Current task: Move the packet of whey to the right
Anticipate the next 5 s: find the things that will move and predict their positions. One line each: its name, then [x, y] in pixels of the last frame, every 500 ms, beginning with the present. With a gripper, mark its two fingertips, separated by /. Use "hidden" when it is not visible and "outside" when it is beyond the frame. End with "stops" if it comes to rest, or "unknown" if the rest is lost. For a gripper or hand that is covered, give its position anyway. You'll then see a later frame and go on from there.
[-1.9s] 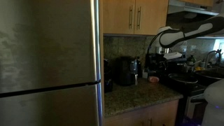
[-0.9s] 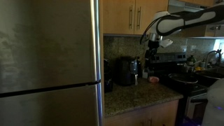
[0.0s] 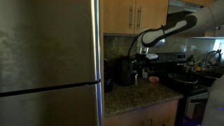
gripper: [140, 73]/[135, 75] [132, 70]/[126, 71] [124, 70]/[117, 70] [119, 66]/[112, 65] [115, 64]/[108, 63] [111, 62]/[104, 60] [111, 65]/[104, 64] [108, 62]/[102, 60] [105, 62]/[102, 61] [105, 62]/[105, 62] [107, 61]/[107, 61]

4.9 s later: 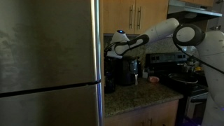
black whey packet: [106, 76] [111, 74] [121, 71] [130, 68] [135, 69] [140, 73] [150, 74] [159, 74] [157, 79] [158, 80] [160, 80]
gripper: [107, 61]/[107, 61] [111, 57]/[111, 56] [119, 52]/[119, 51] [130, 47]/[130, 47] [142, 40]/[141, 40] [144, 49]/[144, 49] [154, 53]/[154, 53] [160, 53]/[160, 53] [160, 62]/[160, 62] [161, 62]/[161, 62] [162, 62]/[162, 62]

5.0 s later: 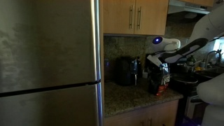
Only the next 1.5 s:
gripper: [162, 62]/[162, 62] [164, 63]/[163, 62] [165, 60]/[160, 57] [160, 57]/[153, 52]

